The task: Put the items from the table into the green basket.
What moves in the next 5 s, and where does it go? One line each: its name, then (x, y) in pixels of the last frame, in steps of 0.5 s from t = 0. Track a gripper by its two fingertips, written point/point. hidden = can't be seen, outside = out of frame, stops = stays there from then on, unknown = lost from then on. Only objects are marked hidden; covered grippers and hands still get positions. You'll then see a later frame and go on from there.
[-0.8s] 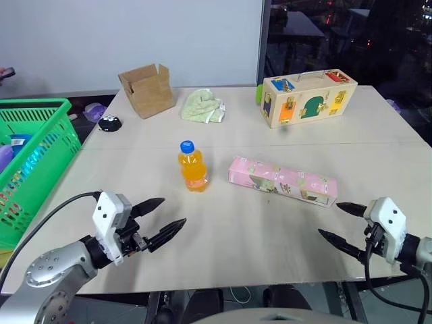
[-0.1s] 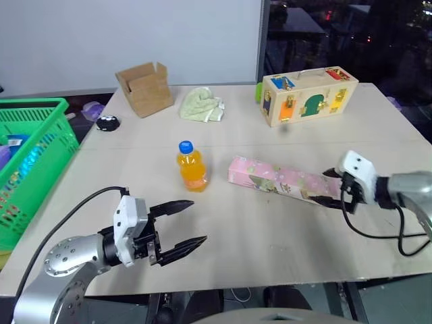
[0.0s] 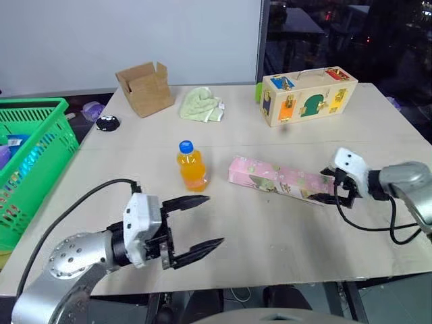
long pink box: (282, 181) (286, 169) (289, 157) (271, 142) (244, 142) (236, 146) (234, 128) (132, 46) (26, 61) hidden (3, 150)
orange juice bottle: (193, 168) (193, 168) (193, 168) (188, 169) (187, 169) (187, 169) (187, 169) (187, 169) (203, 164) (211, 161) (205, 163)
left gripper: (210, 198)/(225, 238) (210, 187)/(225, 217) (210, 176)/(225, 195) (224, 169)/(235, 179) (234, 154)/(248, 159) (239, 155)/(254, 157) (241, 140)/(256, 140) (140, 45)/(149, 34) (23, 62)/(30, 52) outside outside
right gripper: (319, 172)/(306, 197) (316, 172)/(305, 191) (313, 173)/(303, 186) (292, 174)/(283, 182) (269, 188)/(257, 198) (265, 193)/(253, 205) (265, 164)/(248, 197) (244, 121)/(223, 152) (188, 111)/(172, 147) (165, 97)/(142, 132) (169, 95)/(149, 132)

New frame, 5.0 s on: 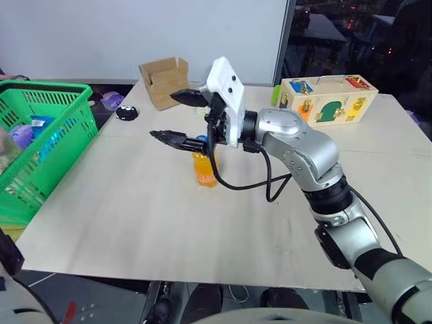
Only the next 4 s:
long pink box: (3, 150) hidden hidden hidden hidden hidden (15, 139) (18, 137) (20, 137)
orange juice bottle: (205, 163) (194, 165) (186, 167) (183, 167) (106, 117) (28, 92) (3, 133) (6, 160) (18, 171)
left gripper: outside (155, 159)/(173, 175) (178, 163)/(195, 179) (184, 164)/(201, 176) (113, 117)/(131, 119) (35, 87)/(48, 80) (0, 113)/(4, 104) (1, 130)/(7, 121) outside
right gripper: (169, 95)/(149, 132) (228, 122)/(212, 154) (264, 144)/(249, 173) (269, 147)/(254, 177) (232, 121)/(218, 158) (195, 100)/(182, 145) (184, 104)/(173, 153) (186, 106)/(176, 154) (190, 107)/(179, 153)

